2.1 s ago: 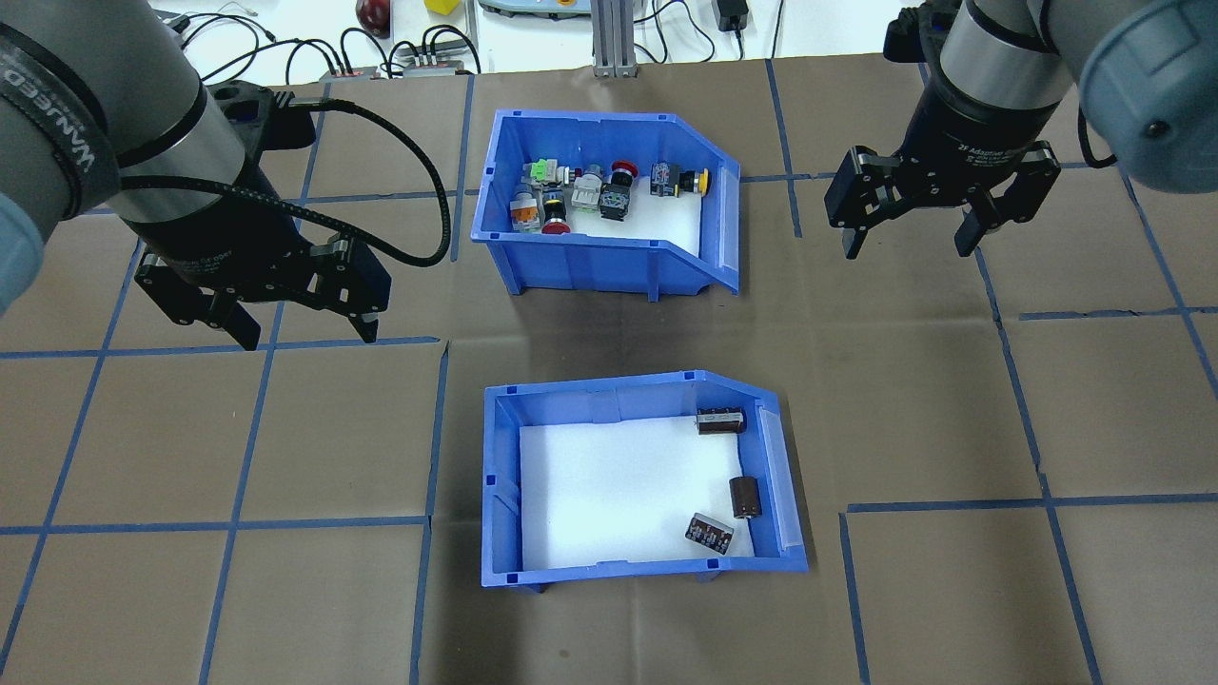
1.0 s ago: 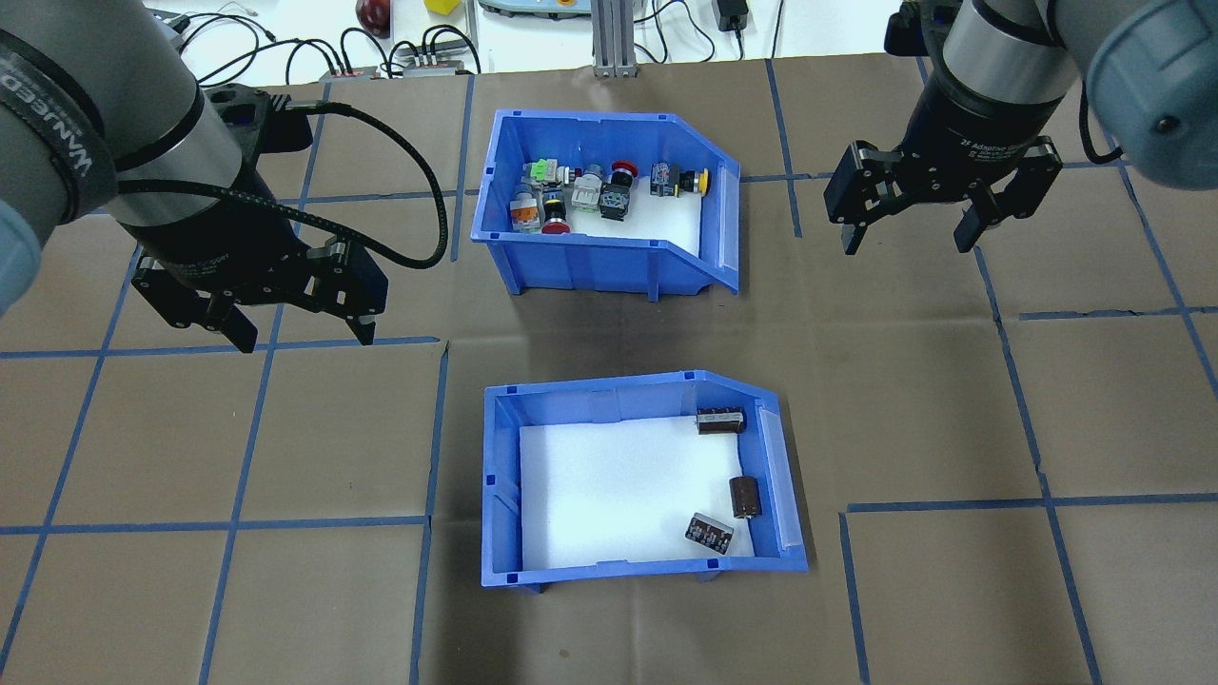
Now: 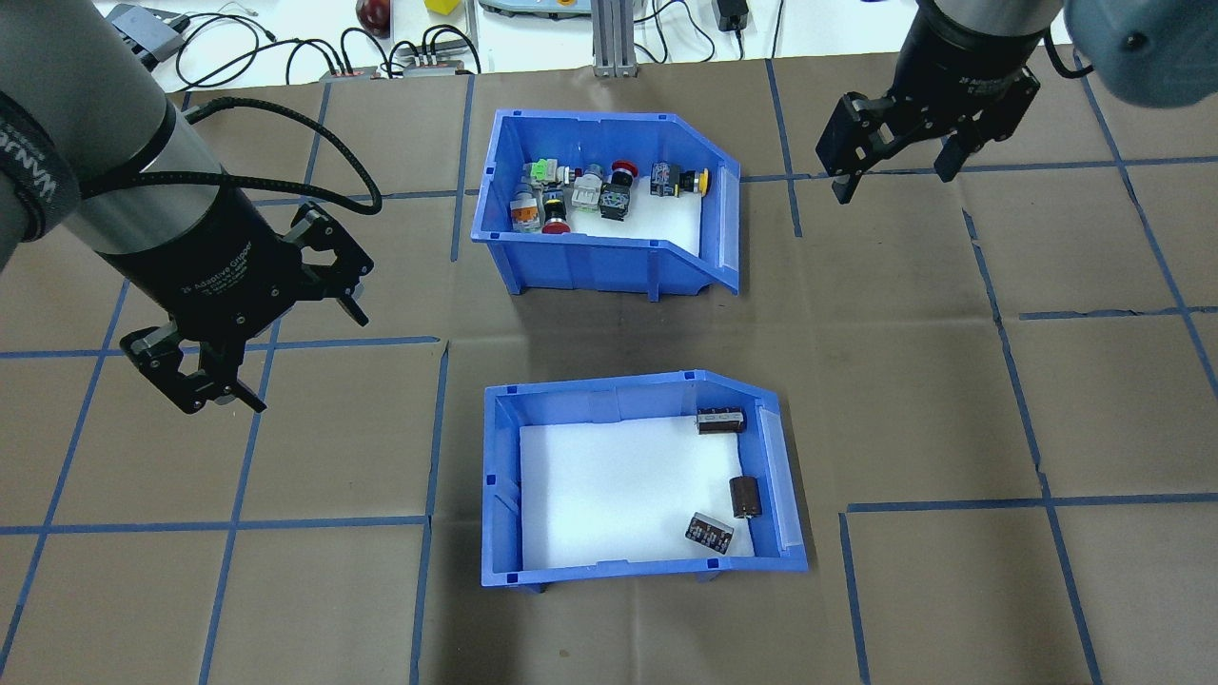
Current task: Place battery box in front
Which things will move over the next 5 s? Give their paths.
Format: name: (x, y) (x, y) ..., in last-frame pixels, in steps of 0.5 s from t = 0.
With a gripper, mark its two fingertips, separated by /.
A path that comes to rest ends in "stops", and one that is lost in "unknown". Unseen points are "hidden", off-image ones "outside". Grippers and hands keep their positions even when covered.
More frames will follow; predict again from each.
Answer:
blue bin with black batteries: (641, 479) (641, 479) (641, 479) (641, 479) (641, 479) (641, 479) (641, 479) (641, 479) (641, 479) (629, 475) (610, 468)
blue bin with colorful push buttons: (607, 204) (607, 204) (607, 204) (607, 204) (607, 204) (607, 204) (607, 204) (607, 204) (604, 200) (629, 176) (674, 141)
robot's left gripper: (260, 399)/(354, 321) (318, 480)/(371, 376) (414, 557)/(441, 451) (526, 599)/(528, 496) (576, 620)/(571, 523) (603, 640)/(598, 541) (616, 642)/(609, 547) (622, 629)/(615, 547) (625, 587)/(625, 587) (626, 577)/(626, 577) (595, 568)/(595, 568)
robot's right gripper: (843, 194)/(938, 173) (770, 156)/(832, 106) (647, 174)/(675, 111) (603, 204)/(610, 139) (567, 247)/(570, 185) (564, 269)/(566, 210) (579, 268)/(581, 210) (583, 273)/(585, 247) (584, 254)/(585, 250) (591, 230)/(591, 226) (657, 182)/(657, 179)

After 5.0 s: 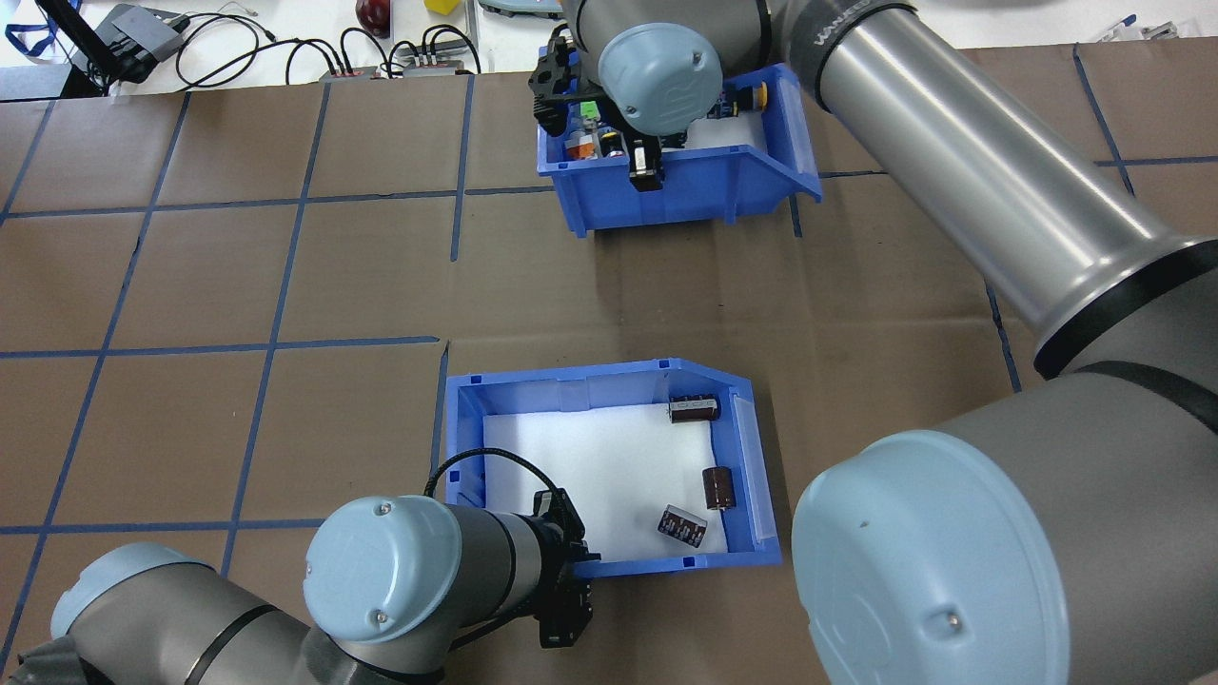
blue bin with black batteries: (609, 468) (517, 435) (460, 382) (474, 290) (518, 209) (588, 181) (625, 187) (630, 196) stops
blue bin with colorful push buttons: (676, 139) (782, 88) (854, 69) (917, 104) (967, 169) (995, 227) (994, 253) (993, 263) (991, 273) (984, 306) (959, 344)
robot's left gripper: (592, 568)/(592, 568) (496, 538)/(496, 538) (435, 475)/(435, 475) (436, 349)/(436, 349) (503, 273)/(503, 273) (573, 241)/(573, 241) (608, 246)/(608, 244) (614, 266)/(613, 222) (605, 262)/(602, 203) (522, 268)/(540, 201) (398, 276)/(453, 208)
robot's right gripper: (661, 180)/(661, 176) (764, 131)/(764, 127) (839, 109)/(838, 105) (909, 144)/(909, 141) (969, 225)/(968, 220) (1024, 301)/(1022, 296) (1020, 326)/(1018, 320) (1018, 334)/(1016, 328) (1016, 342)/(1014, 337) (1005, 386)/(1004, 381) (977, 426)/(976, 420)

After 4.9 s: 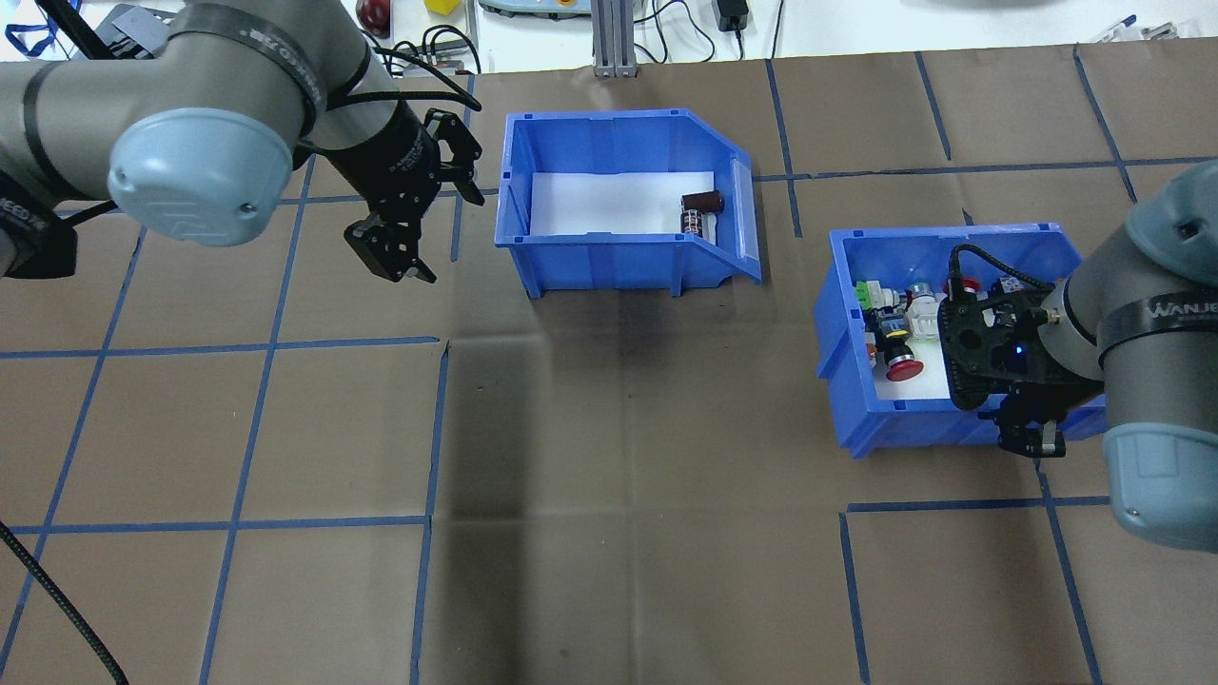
blue bin with colorful push buttons: (974, 339) (908, 363) (840, 396) (782, 428) (719, 439) (694, 451) (687, 461) stops
robot's left gripper: (428, 275)/(473, 206) (327, 290)/(412, 239) (307, 287)/(409, 271) (282, 319)/(385, 326) (273, 325)/(378, 332) (280, 330)/(383, 339) stops
robot's right gripper: (988, 419)/(987, 413) (921, 442)/(920, 436) (837, 485)/(836, 478) (765, 520)/(764, 513) (704, 533)/(704, 526) (673, 589)/(673, 499) (674, 575)/(674, 485) (708, 529)/(714, 437) (781, 465)/(804, 376) (870, 373)/(928, 304) (869, 313)/(961, 289)

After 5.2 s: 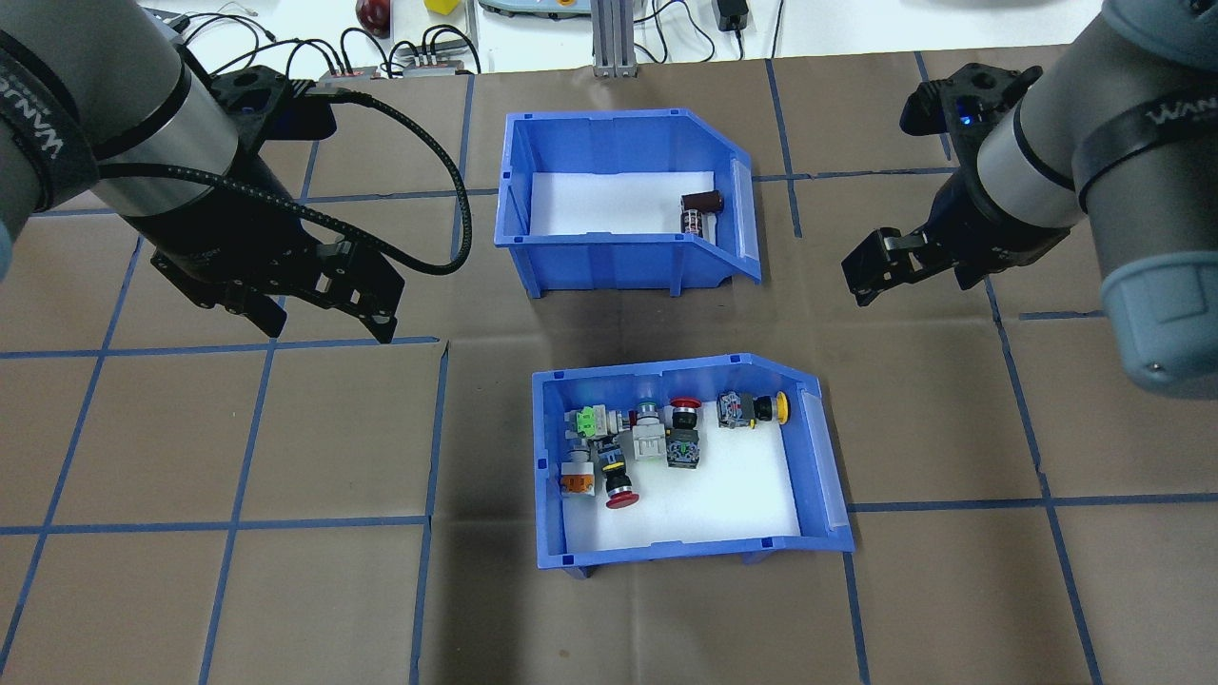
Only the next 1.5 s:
robot's right gripper: (864, 294)/(959, 280) (862, 255)/(963, 256) stops

